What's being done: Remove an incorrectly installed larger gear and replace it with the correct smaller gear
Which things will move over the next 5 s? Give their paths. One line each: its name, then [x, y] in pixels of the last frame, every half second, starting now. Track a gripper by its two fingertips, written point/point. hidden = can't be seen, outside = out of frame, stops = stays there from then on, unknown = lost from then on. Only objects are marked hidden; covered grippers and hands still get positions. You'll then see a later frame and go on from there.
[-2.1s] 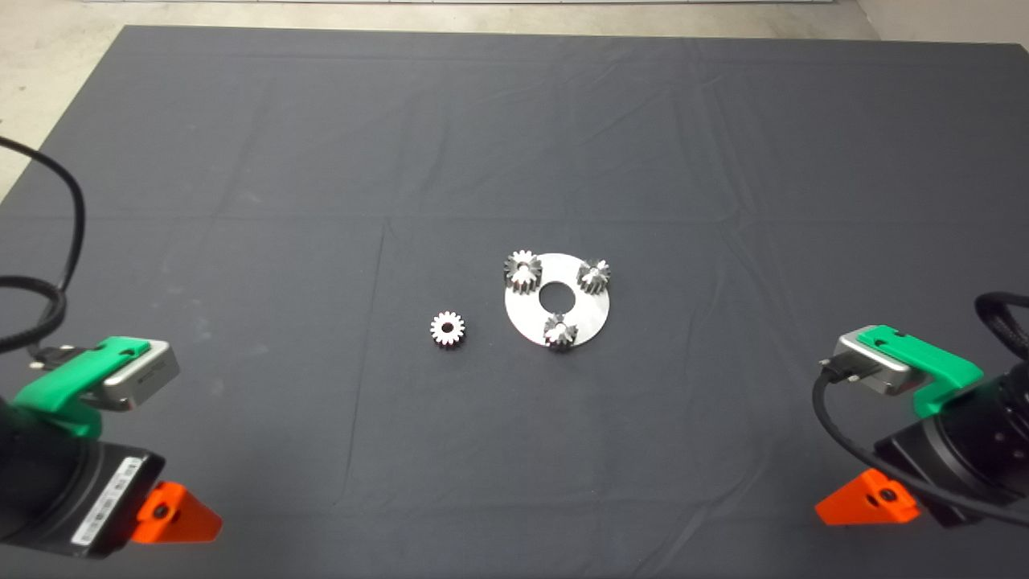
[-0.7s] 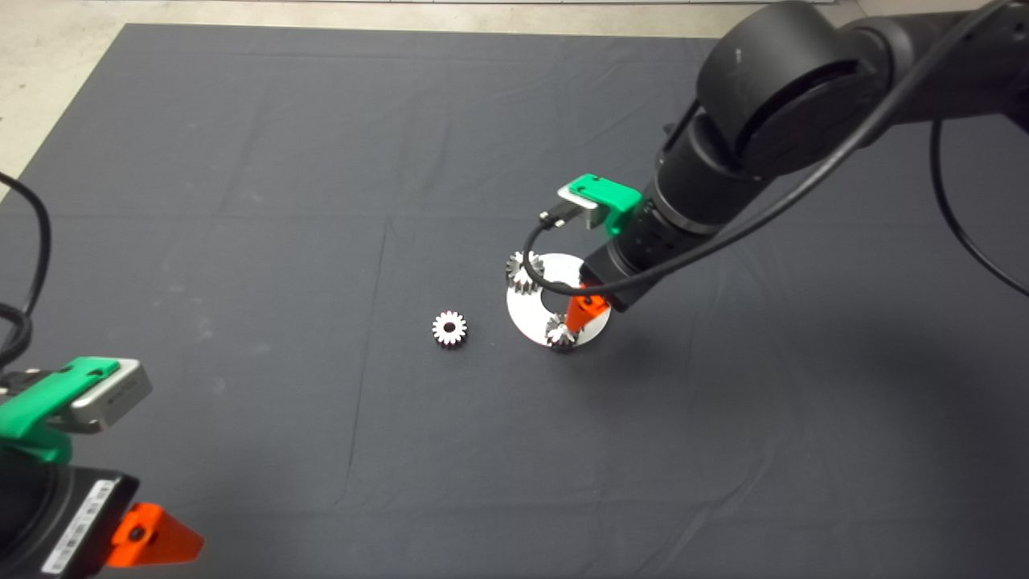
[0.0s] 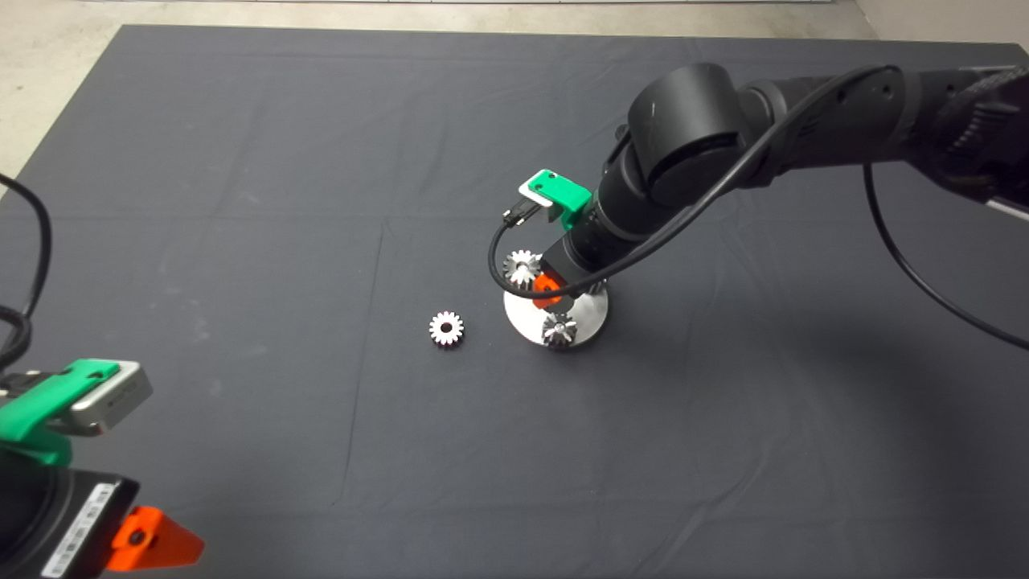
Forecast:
robot's right gripper: [542, 300]/[592, 254] [524, 300]/[574, 257] [508, 293]/[559, 252] [512, 297]/[560, 258] [493, 293]/[536, 259] [496, 289]/[537, 259] [499, 288]/[535, 261] [502, 285]/[533, 262] stops

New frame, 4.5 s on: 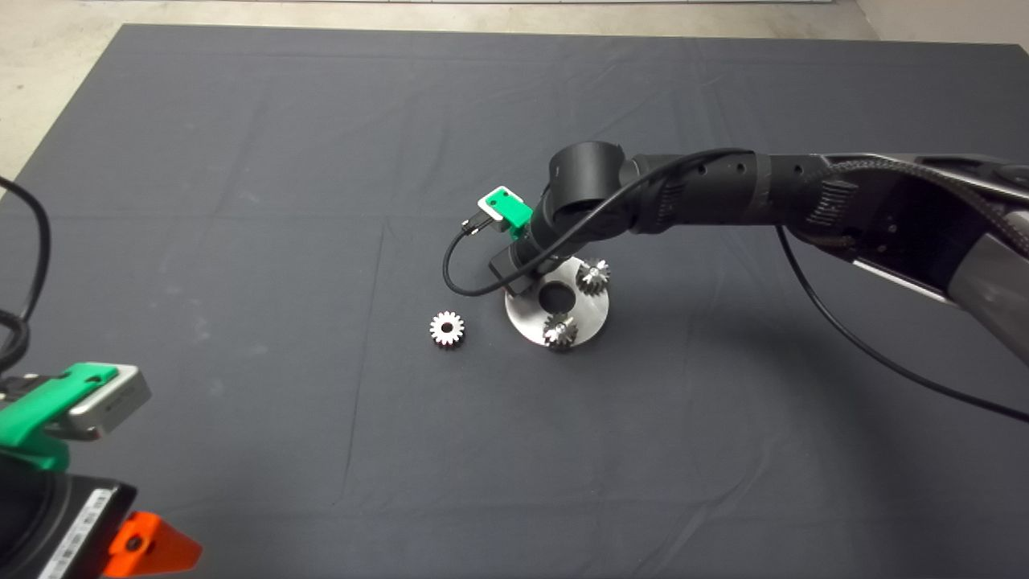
large metal gear: hidden hidden [524, 253] [531, 225] hidden hidden hidden hidden [725, 351] stops
robot's left gripper: [64, 545]/[188, 553] [64, 545]/[188, 553] [64, 545]/[188, 554] [64, 545]/[188, 554] [104, 502]/[219, 513] [175, 446]/[278, 460] [197, 431]/[298, 447] [233, 413]/[330, 435] [241, 392]/[337, 406] [246, 390]/[341, 403] [291, 364]/[381, 379]
robot's right gripper: [508, 282]/[532, 263] [508, 280]/[532, 262] [507, 261]/[533, 242] [517, 229]/[544, 210] [656, 225]/[685, 210] [766, 256]/[799, 242] [751, 289]/[784, 279] [728, 325]/[759, 314] [719, 348]/[749, 338] stops

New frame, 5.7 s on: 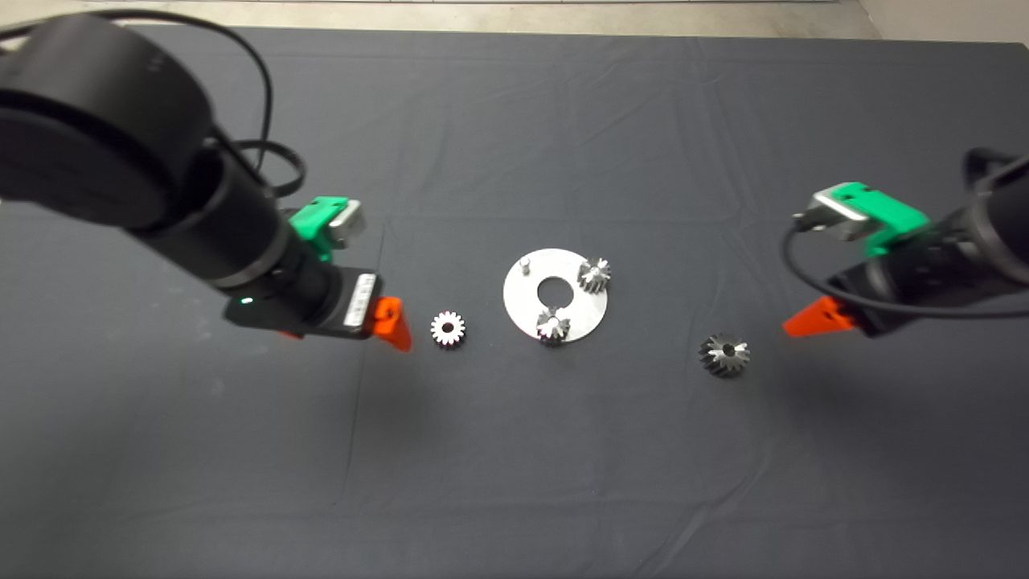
robot's left gripper: [305, 341]/[396, 348] [356, 331]/[445, 332] [373, 354]/[456, 356] [402, 344]/[479, 347] [405, 330]/[479, 332] [414, 325]/[485, 330] [413, 325]/[481, 330] [415, 331]/[475, 336] [419, 336]/[472, 340] [429, 335]/[478, 339] [439, 332]/[480, 336]
robot's right gripper: [787, 328]/[837, 307] [944, 435]/[1016, 405] [946, 434]/[1027, 404] stops

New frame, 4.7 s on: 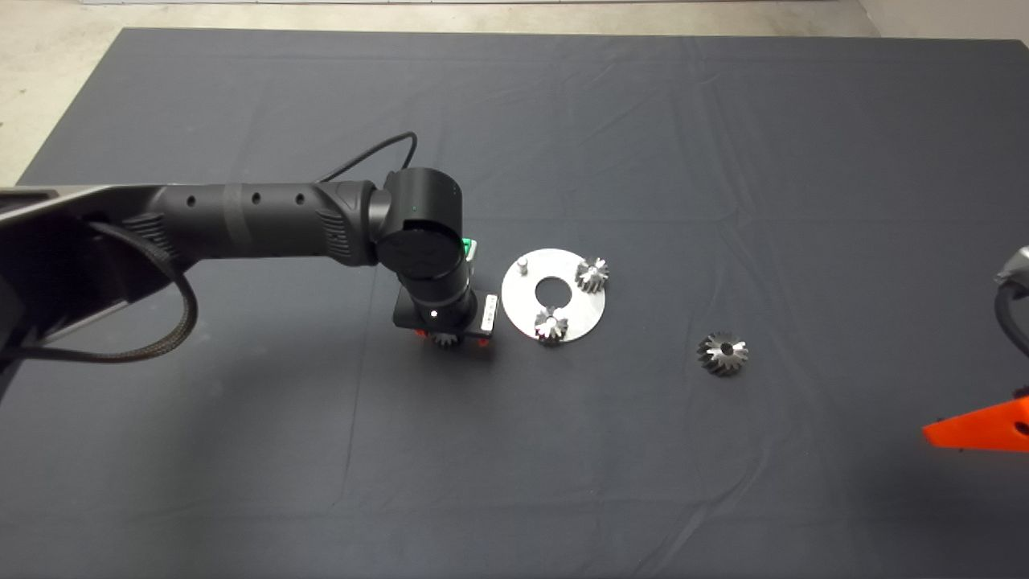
small metal gear: [447, 330] [447, 330] [449, 331] [449, 331] [452, 329] [469, 310] [481, 281] [494, 253] [505, 254] [518, 250] [516, 245]
robot's left gripper: [435, 334]/[481, 338] [440, 332]/[478, 336] [441, 330]/[471, 333] [443, 330]/[469, 333] [448, 331]/[471, 334] [462, 305]/[486, 309] [483, 278]/[507, 283] [491, 253]/[514, 257] [497, 254]/[520, 259] [514, 249]/[537, 253] [513, 247]/[536, 249]

